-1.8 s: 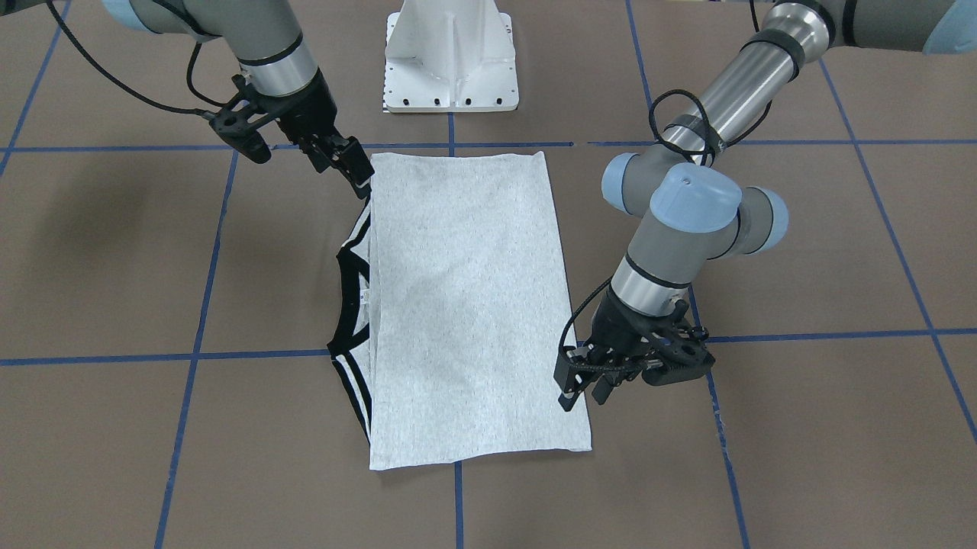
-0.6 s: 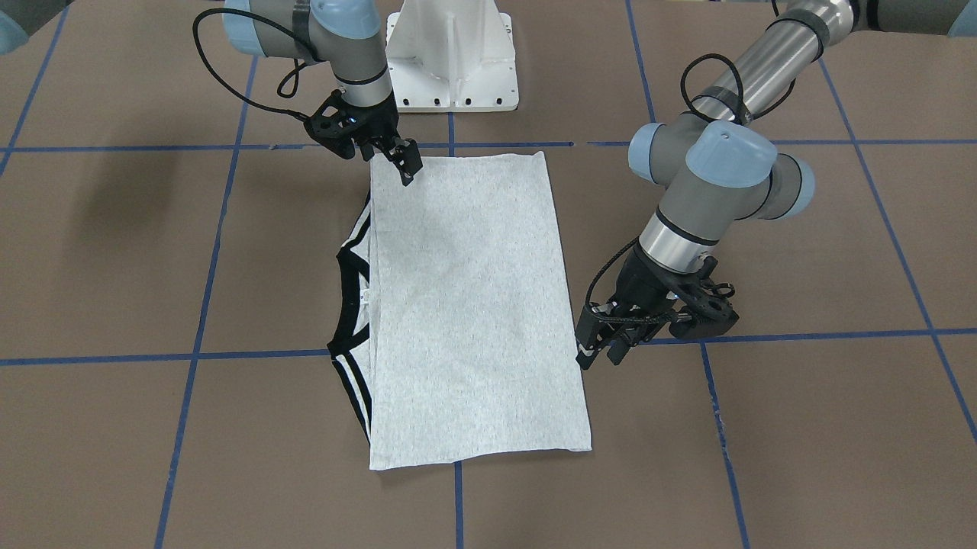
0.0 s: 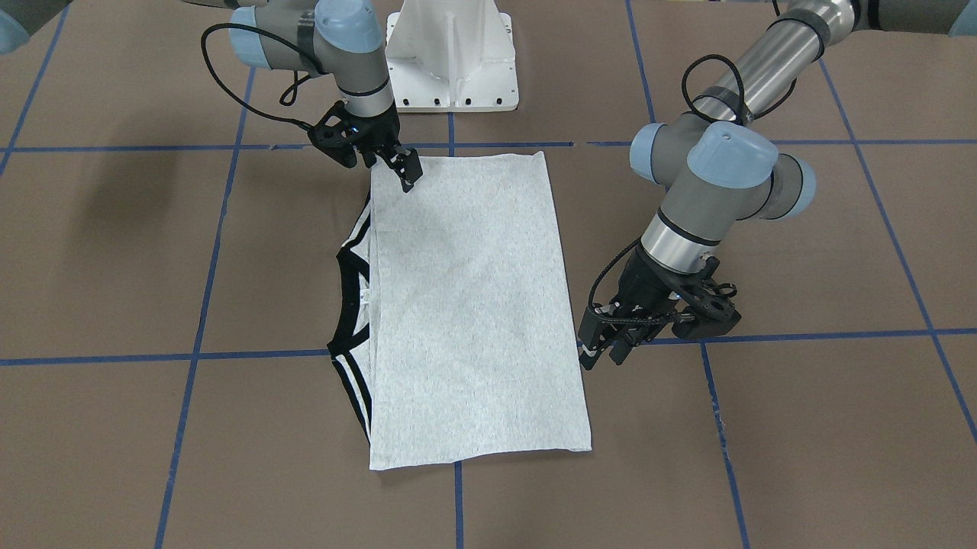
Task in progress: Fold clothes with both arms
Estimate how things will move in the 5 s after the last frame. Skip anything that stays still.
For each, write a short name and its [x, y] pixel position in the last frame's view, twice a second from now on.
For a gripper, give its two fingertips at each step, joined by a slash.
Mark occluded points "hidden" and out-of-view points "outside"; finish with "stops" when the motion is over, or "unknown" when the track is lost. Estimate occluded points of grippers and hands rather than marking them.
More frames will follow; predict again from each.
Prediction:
grey T-shirt with black trim: [463, 308] [463, 308] [462, 307] [462, 306] [461, 305] [460, 303] [460, 301] [459, 299] [459, 299] [459, 290] [459, 266]
robot's left gripper: [613, 364]/[584, 368] [613, 363]/[584, 367] [614, 363]/[585, 367] [603, 332]/[575, 336] [548, 206]/[525, 209] [536, 163]/[512, 171] [544, 159]/[519, 169] [548, 154]/[522, 166] [546, 153]/[525, 164] [534, 153]/[533, 154] [520, 106]/[519, 107]
robot's right gripper: [408, 189]/[373, 167] [405, 188]/[376, 169] [395, 183]/[388, 178] [399, 178]/[397, 177] [395, 170]/[393, 169] [396, 166]/[394, 165] [397, 166]/[395, 164] [397, 166]/[395, 164] [398, 164]/[396, 163] [398, 163]/[396, 162] [394, 130]/[392, 129]

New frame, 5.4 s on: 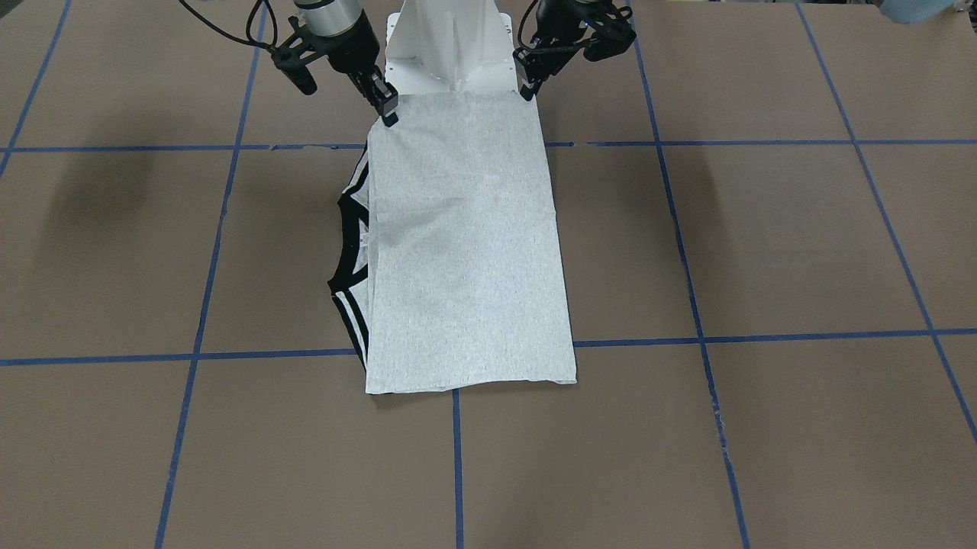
grey T-shirt with black trim: [459, 249] [459, 273] [461, 289] [465, 306] [469, 323] stops
robot's left gripper: [526, 102]/[525, 102] [545, 170]/[544, 170] [556, 243]/[555, 243] [578, 301]/[577, 302] [625, 391]/[599, 397] [676, 411]/[636, 416] [824, 394]/[778, 384] outside/[928, 325] outside/[972, 263] outside/[972, 260] outside
robot's right gripper: [392, 126]/[390, 124] [380, 199]/[378, 197] [389, 270]/[387, 268] [388, 320]/[385, 315] [373, 397]/[350, 362] [290, 432]/[255, 390] [110, 416]/[59, 394] outside outside outside outside

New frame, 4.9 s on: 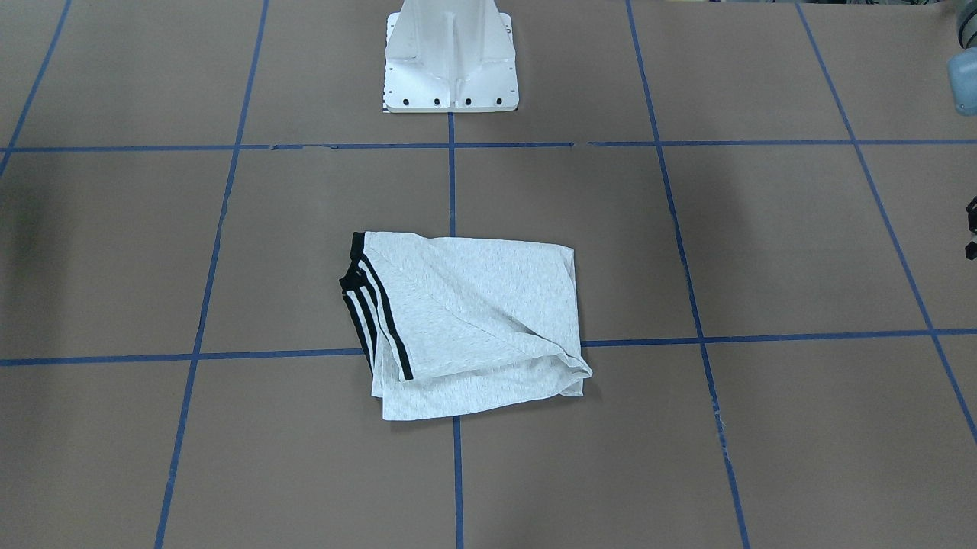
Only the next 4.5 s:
robot's left gripper: outside/[973, 253] outside outside outside outside outside outside outside stops

